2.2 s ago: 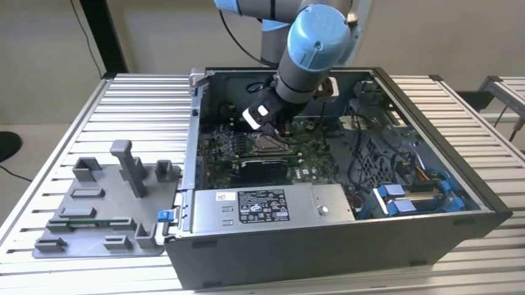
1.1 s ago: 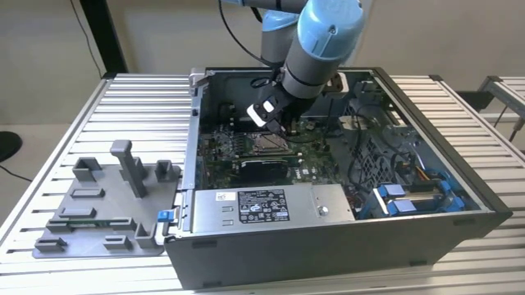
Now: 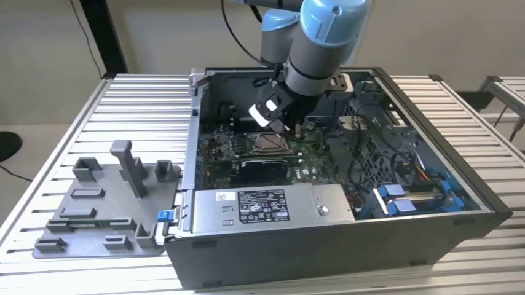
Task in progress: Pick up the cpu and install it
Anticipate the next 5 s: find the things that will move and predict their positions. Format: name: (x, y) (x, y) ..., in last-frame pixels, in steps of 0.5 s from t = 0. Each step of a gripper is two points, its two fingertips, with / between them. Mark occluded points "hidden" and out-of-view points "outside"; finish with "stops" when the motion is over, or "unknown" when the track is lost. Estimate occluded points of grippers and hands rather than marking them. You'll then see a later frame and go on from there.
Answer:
gripper: (282, 136)/(282, 136) (283, 141)/(283, 141) (284, 144)/(284, 144) (283, 145)/(283, 145) (282, 140)/(282, 140) (282, 140)/(282, 140) (282, 140)/(282, 140) (282, 140)/(282, 140) (281, 140)/(281, 140) (275, 136)/(275, 136) (269, 137)/(269, 137)

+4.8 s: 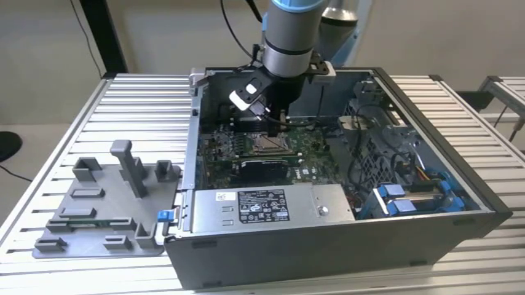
gripper: (271, 136)/(271, 136) (268, 138)/(268, 138) (265, 140)/(265, 140) (263, 142)/(263, 142) (262, 144)/(262, 144) (262, 147)/(262, 147) (261, 148)/(261, 148) (261, 144)/(261, 144) (264, 137)/(264, 137) (264, 136)/(264, 136) (269, 135)/(269, 135)

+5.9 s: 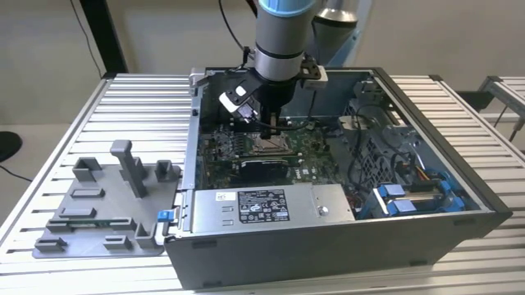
gripper: (264, 138)/(264, 138) (263, 140)/(263, 140) (261, 142)/(261, 142) (260, 143)/(260, 143) (257, 143)/(257, 143) (256, 143)/(256, 143) (256, 146)/(256, 146) (254, 148)/(254, 148) (253, 150)/(253, 150) stops

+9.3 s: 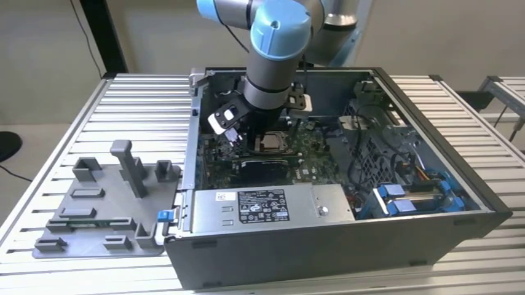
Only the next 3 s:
gripper: (250, 151)/(250, 151) (250, 143)/(250, 143) (252, 135)/(252, 135) (255, 125)/(255, 125) stops

